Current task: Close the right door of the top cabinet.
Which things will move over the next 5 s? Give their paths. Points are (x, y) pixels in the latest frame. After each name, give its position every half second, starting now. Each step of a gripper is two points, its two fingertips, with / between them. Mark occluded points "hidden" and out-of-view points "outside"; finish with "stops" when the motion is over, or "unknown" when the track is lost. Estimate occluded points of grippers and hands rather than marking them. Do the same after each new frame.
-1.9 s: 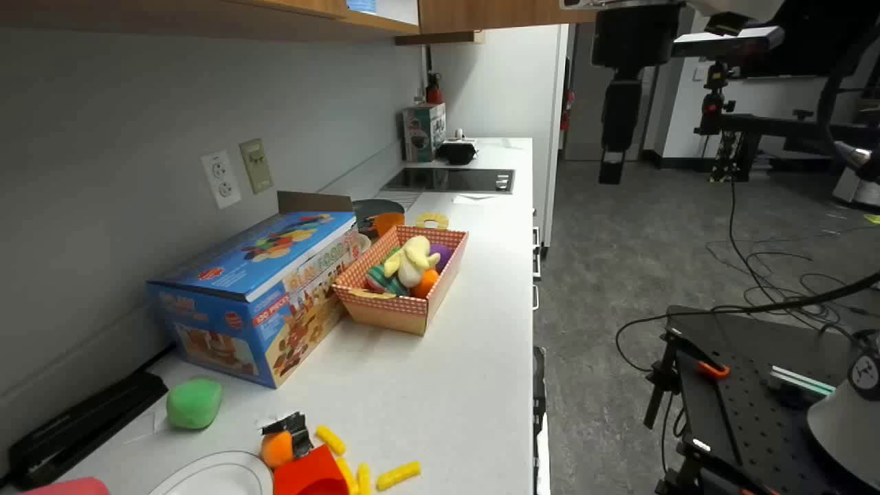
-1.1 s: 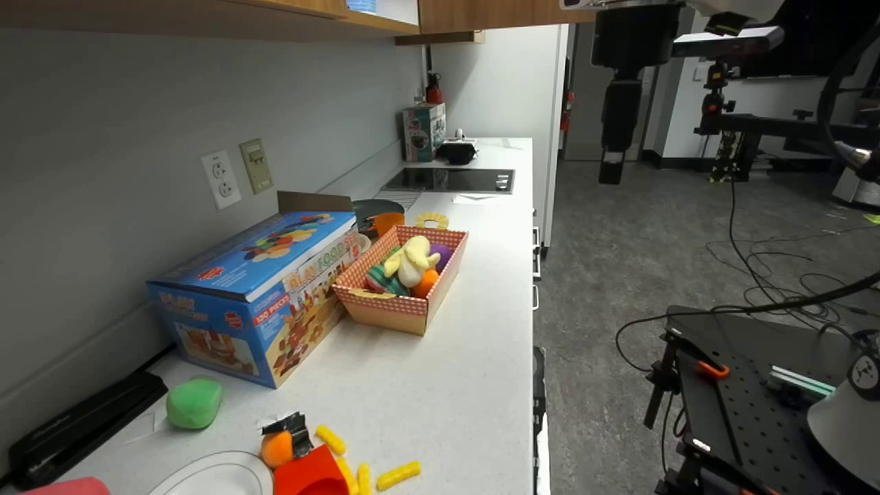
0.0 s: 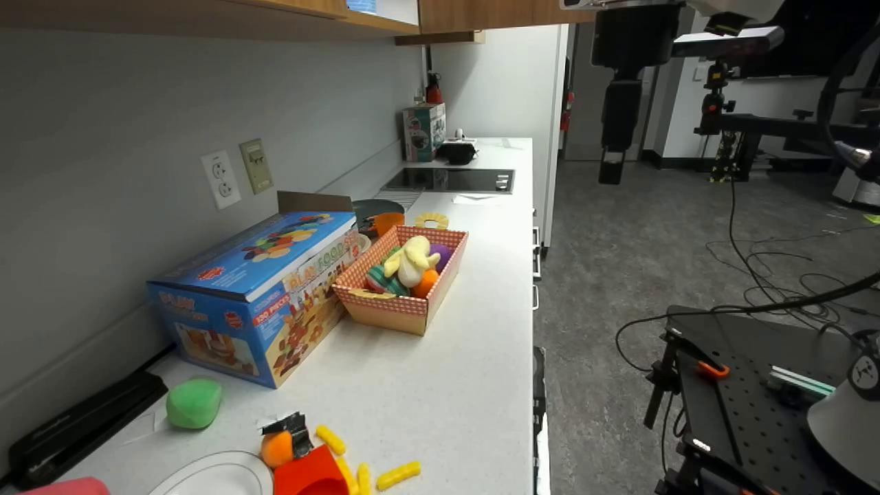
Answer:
black robot gripper: (609, 183)/(612, 173) (609, 183)/(612, 173) (609, 183)/(612, 173) (625, 156)/(627, 148) (644, 115)/(646, 109) (656, 78)/(658, 73) outside outside outside outside outside

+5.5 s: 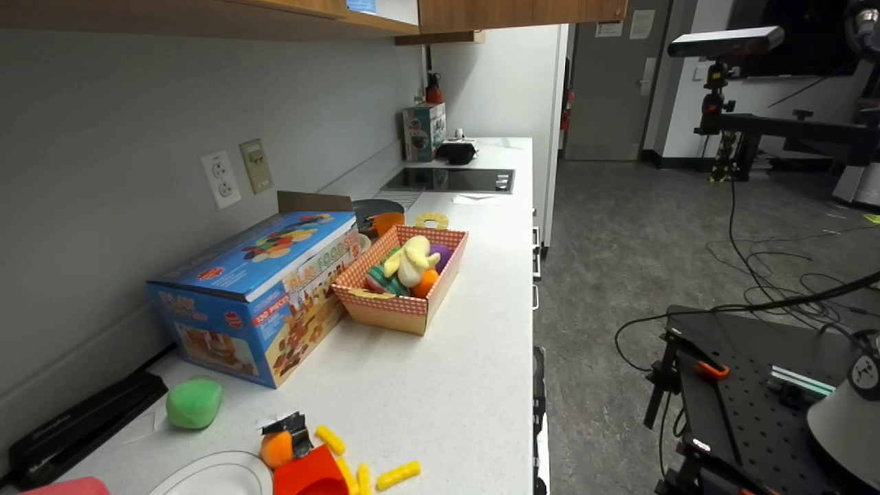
wooden cabinet door: (516, 12) (516, 12) (516, 12) (516, 12) (516, 12) (516, 12) (515, 12) (515, 12) (514, 12) (508, 12) (496, 12)

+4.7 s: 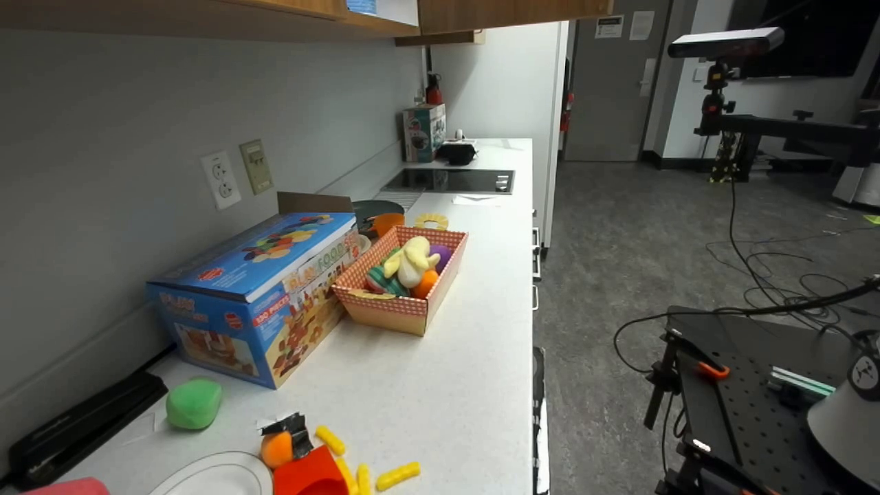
wooden cabinet door: (506, 12) (491, 12) (472, 12) (459, 12) (448, 12) (438, 12) (421, 12) (404, 12) (392, 12) stops

